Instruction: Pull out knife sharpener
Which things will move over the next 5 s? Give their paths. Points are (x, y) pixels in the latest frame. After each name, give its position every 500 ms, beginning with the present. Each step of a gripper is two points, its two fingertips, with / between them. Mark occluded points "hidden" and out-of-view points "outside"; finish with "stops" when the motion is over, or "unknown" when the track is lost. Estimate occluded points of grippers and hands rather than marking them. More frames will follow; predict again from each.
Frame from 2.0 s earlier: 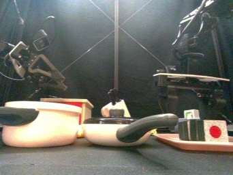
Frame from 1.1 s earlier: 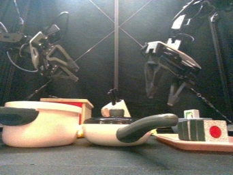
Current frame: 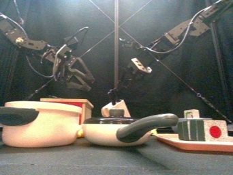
left gripper: (94, 81)/(90, 90) (89, 85)/(86, 93) (84, 88)/(82, 97) (84, 90)/(81, 98) stops
right gripper: (112, 91)/(119, 91) (110, 94)/(118, 95) (108, 97)/(117, 99) (110, 98)/(118, 99) (109, 99)/(117, 100) (111, 99)/(117, 99) (116, 98)/(121, 98) (116, 95)/(120, 95) (115, 94)/(120, 93) stops

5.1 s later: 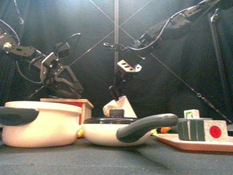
knife sharpener with black handle: (122, 103) (121, 99) (121, 95) (120, 91) (118, 88) (118, 88) (118, 88) (117, 88) (121, 89) (125, 92) (125, 95)
wooden knife block: (122, 115) (123, 115) (124, 115) (124, 114) (120, 113) (119, 113) (117, 112) (115, 112) (117, 112) (120, 113) (119, 115)
left gripper: (83, 90)/(80, 98) (83, 90)/(80, 98) (83, 90)/(80, 98) (83, 90)/(80, 98) (83, 90)/(80, 98) (84, 90)/(82, 98) (91, 90)/(88, 98) (98, 90)/(94, 98) (105, 91)/(101, 98) (112, 94)/(108, 98) (119, 98)/(115, 101)
right gripper: (115, 93)/(119, 92) (114, 88)/(118, 88) (113, 84)/(118, 83) (112, 79)/(117, 79) (111, 76)/(115, 75) (111, 75)/(116, 75) (111, 74)/(116, 74) (111, 73)/(116, 73) (114, 75)/(119, 74) (117, 77)/(122, 77) (118, 80)/(122, 80)

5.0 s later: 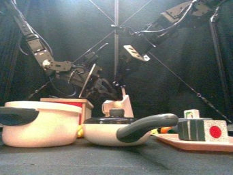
knife sharpener with black handle: (125, 95) (125, 95) (126, 93) (127, 88) (125, 84) (124, 85) (123, 87) (121, 88) (121, 89) stops
wooden knife block: (119, 115) (119, 115) (124, 114) (132, 113) (133, 111) (132, 112) (130, 113) (128, 114) stops
left gripper: (119, 98)/(115, 101) (119, 99)/(115, 101) (119, 99)/(117, 102) (118, 99)/(115, 102) (114, 99)/(112, 101) (115, 98)/(110, 101) (115, 97)/(107, 101) (116, 96)/(105, 101) (117, 96)/(104, 101) (118, 97)/(108, 102) (117, 98)/(112, 103)
right gripper: (118, 80)/(122, 80) (118, 80)/(122, 80) (118, 79)/(123, 78) (117, 73)/(122, 72) (115, 69)/(120, 68) (114, 71)/(118, 70) (112, 73)/(117, 72) (111, 75)/(115, 74) stops

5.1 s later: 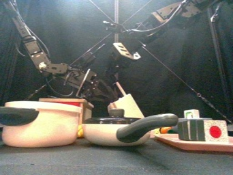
knife sharpener with black handle: (122, 90) (121, 89) (120, 88) (119, 86) (115, 86) (110, 85) (113, 87) (115, 85) (115, 78) (114, 72) (114, 69)
wooden knife block: (129, 114) (129, 114) (130, 113) (130, 112) (122, 112) (107, 112) (110, 114) (112, 114) stops
left gripper: (117, 99)/(112, 103) (117, 99)/(113, 103) (116, 99)/(114, 102) (115, 98)/(112, 101) (108, 92)/(102, 95) (91, 78)/(88, 83) (89, 77)/(87, 83) (89, 77)/(87, 83) (89, 78)/(86, 84) stops
right gripper: (111, 77)/(115, 76) (110, 76)/(114, 75) (109, 75)/(113, 73) (108, 73)/(112, 72) (106, 71)/(111, 70) (103, 69)/(108, 68) (106, 71)/(111, 70) (109, 69)/(114, 68) (109, 62)/(114, 62) (108, 56)/(113, 55) (108, 52)/(113, 52)

